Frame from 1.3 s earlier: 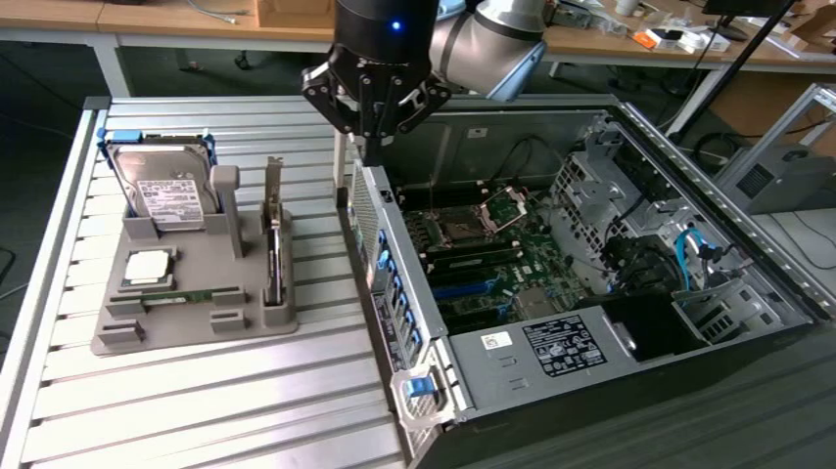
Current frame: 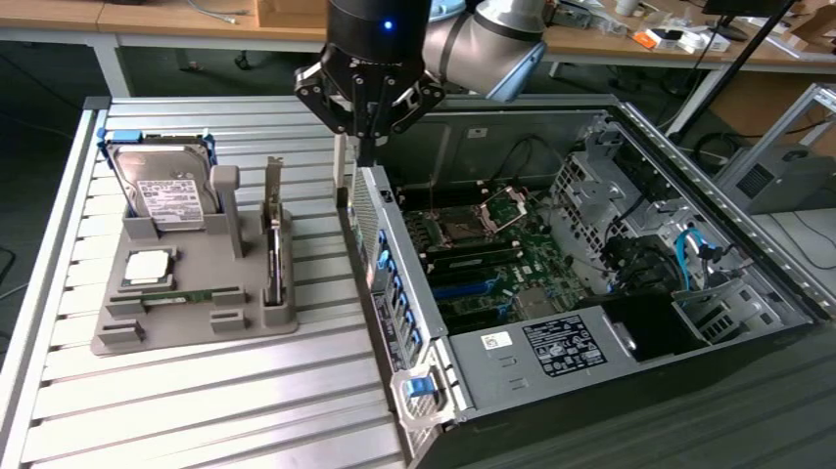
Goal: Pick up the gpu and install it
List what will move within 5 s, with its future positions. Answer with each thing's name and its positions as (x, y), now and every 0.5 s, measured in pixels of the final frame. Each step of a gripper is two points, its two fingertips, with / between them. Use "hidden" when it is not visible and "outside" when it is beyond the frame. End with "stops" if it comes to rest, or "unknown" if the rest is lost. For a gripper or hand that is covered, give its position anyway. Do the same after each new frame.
robot gripper: (361, 167)/(368, 167) (359, 167)/(367, 167) (357, 167)/(365, 167) (355, 167)/(363, 167) (354, 167)/(362, 167) (352, 167)/(359, 167) (349, 167)/(357, 167) (346, 168)/(354, 168) stops

